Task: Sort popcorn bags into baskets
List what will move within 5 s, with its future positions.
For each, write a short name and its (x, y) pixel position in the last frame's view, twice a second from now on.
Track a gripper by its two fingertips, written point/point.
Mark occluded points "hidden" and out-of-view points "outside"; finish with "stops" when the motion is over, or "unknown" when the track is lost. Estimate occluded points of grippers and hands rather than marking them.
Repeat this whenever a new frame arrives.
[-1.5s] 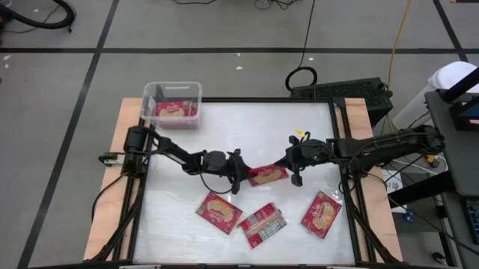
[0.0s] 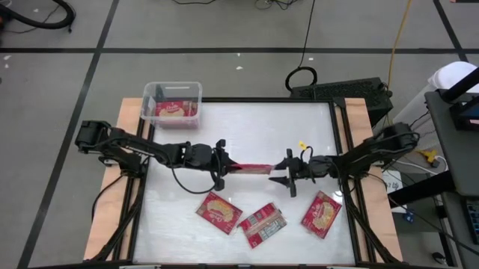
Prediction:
red popcorn bag: (251, 170) (250, 171) (249, 172) (249, 173) (250, 174) (251, 174) (226, 146) (201, 122) (175, 106) (168, 108) (171, 110)
robot's left gripper: (241, 167)/(241, 168) (243, 172)/(243, 173) (236, 165)/(235, 174) (245, 166)/(244, 177) (249, 167)/(249, 175) (249, 170)/(249, 172) (227, 159)/(227, 160) (191, 111)/(192, 112) (168, 93)/(168, 94) (168, 104)/(168, 106) (167, 106)/(168, 108)
robot's right gripper: (268, 178)/(268, 169) (252, 178)/(253, 172) (251, 177)/(252, 175) (252, 177)/(252, 176) (253, 178)/(253, 177) (252, 178)/(252, 176) (252, 177)/(252, 172) stops

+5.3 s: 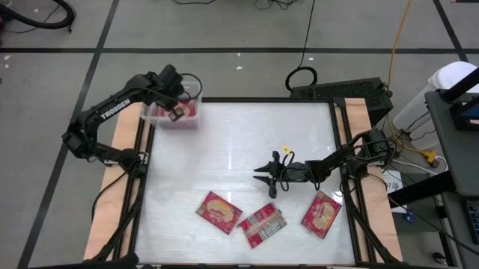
robot's left gripper: (171, 102)/(173, 104) (199, 113)/(200, 115) (215, 140)/(215, 142) (227, 166)/(227, 168) (226, 182)/(226, 185) (226, 181)/(226, 184) (226, 181)/(226, 184) (228, 182)/(228, 184) (229, 195)/(229, 197) (237, 186)/(236, 199) (237, 188)/(236, 201)
robot's right gripper: (253, 176)/(253, 171) (253, 176)/(254, 171) (253, 185)/(254, 181) (259, 206)/(259, 200) (272, 229)/(270, 222) (268, 239)/(266, 231) (265, 237)/(263, 231) (261, 230)/(261, 230) (258, 207)/(258, 207) (257, 203)/(257, 203) (261, 215)/(261, 208)

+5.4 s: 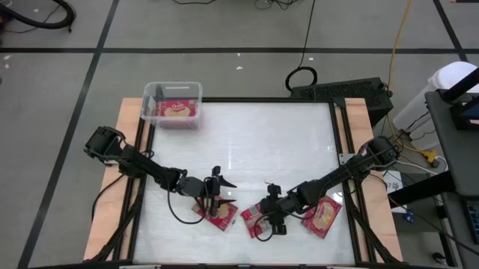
red popcorn bag: (261, 218) (261, 218) (261, 218) (262, 217) (265, 210) (266, 198) (263, 183) (263, 175) (263, 176) (267, 180) (270, 183)
robot's left gripper: (237, 188)/(236, 201) (237, 188)/(236, 201) (242, 207)/(239, 220) (246, 208)/(244, 220) (248, 207)/(248, 207) (251, 194)/(251, 195) (250, 171)/(250, 172) (250, 166)/(250, 167) (251, 169)/(251, 172) (251, 168)/(252, 179) (244, 172)/(245, 181)
robot's right gripper: (264, 219)/(263, 210) (255, 220)/(254, 214) (260, 216)/(260, 211) (264, 218)/(264, 212) (263, 215)/(263, 209) (261, 202)/(262, 197) (264, 202)/(265, 195) (263, 185)/(268, 174) (263, 177)/(264, 175) (270, 178)/(270, 177) (273, 182)/(273, 181)

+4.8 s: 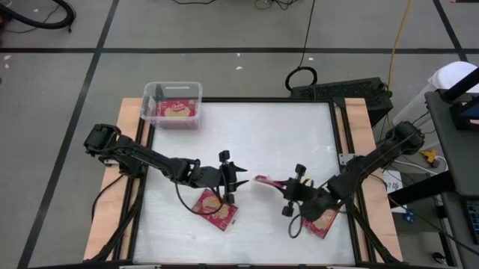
red popcorn bag: (272, 183) (267, 184) (259, 185) (260, 181) (259, 181) (254, 177) (242, 170) (236, 168) stops
robot's left gripper: (248, 171)/(249, 180) (243, 176)/(244, 184) (245, 176)/(245, 187) (240, 181)/(240, 189) (247, 178)/(247, 191) (246, 181)/(246, 183) (222, 166)/(222, 168) (218, 169)/(218, 170) stops
robot's right gripper: (273, 182)/(273, 181) (275, 182)/(275, 181) (265, 183)/(265, 182) (266, 181)/(266, 180) (267, 181)/(267, 180) (268, 179)/(268, 178) (266, 175)/(268, 168) (237, 169)/(239, 162) (235, 167)/(237, 160) (237, 170)/(239, 162) (242, 170)/(242, 169)

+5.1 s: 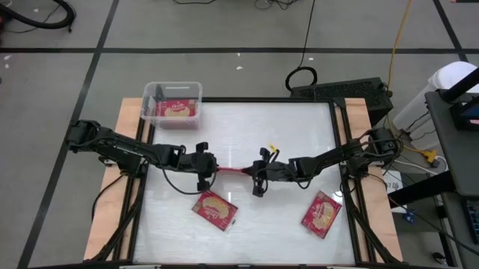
red popcorn bag: (236, 170) (236, 170) (235, 167) (214, 145) (186, 114) (177, 108) stops
robot's left gripper: (219, 166)/(219, 170) (218, 165)/(218, 169) (220, 165)/(220, 167) (200, 147)/(200, 148) (170, 112)/(171, 112) (162, 105)/(162, 106) (164, 104)/(164, 105) (161, 99)/(163, 102) (176, 112)/(178, 115) (193, 148)/(193, 152) (195, 189)/(194, 193)
robot's right gripper: (242, 170)/(242, 170) (242, 170)/(242, 170) (242, 168)/(242, 168) (250, 168)/(251, 163) (259, 187)/(259, 182) (261, 193)/(261, 188) (262, 194)/(261, 188) (262, 194)/(262, 188) (262, 194)/(262, 188) (261, 190)/(261, 185) (260, 187)/(260, 182)

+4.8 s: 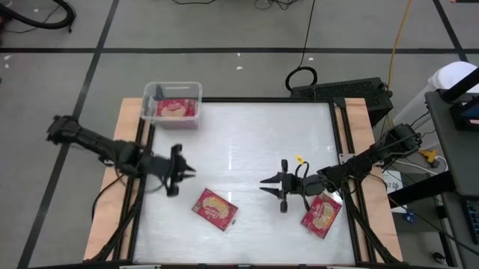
red popcorn bag: (216, 209) (216, 209) (216, 209) (220, 208) (231, 203) (233, 192) (235, 182) (235, 180) (239, 179) (244, 184) (250, 185)
robot's left gripper: (196, 171)/(196, 175) (193, 201)/(192, 209) (193, 201)/(194, 216) (200, 203)/(200, 205) (214, 188)/(214, 188) (230, 178)/(230, 178) (234, 171)/(234, 171) (236, 170)/(235, 170) (232, 164)/(232, 169) (216, 160)/(218, 165) (217, 165)/(218, 171)
robot's right gripper: (260, 187)/(260, 182) (260, 187)/(260, 182) (260, 187)/(260, 182) (259, 187)/(260, 182) (256, 183)/(257, 179) (249, 181)/(250, 174) (245, 182)/(247, 173) (241, 184)/(242, 178) (243, 178)/(243, 178) (248, 182)/(248, 182) (258, 184)/(258, 183)

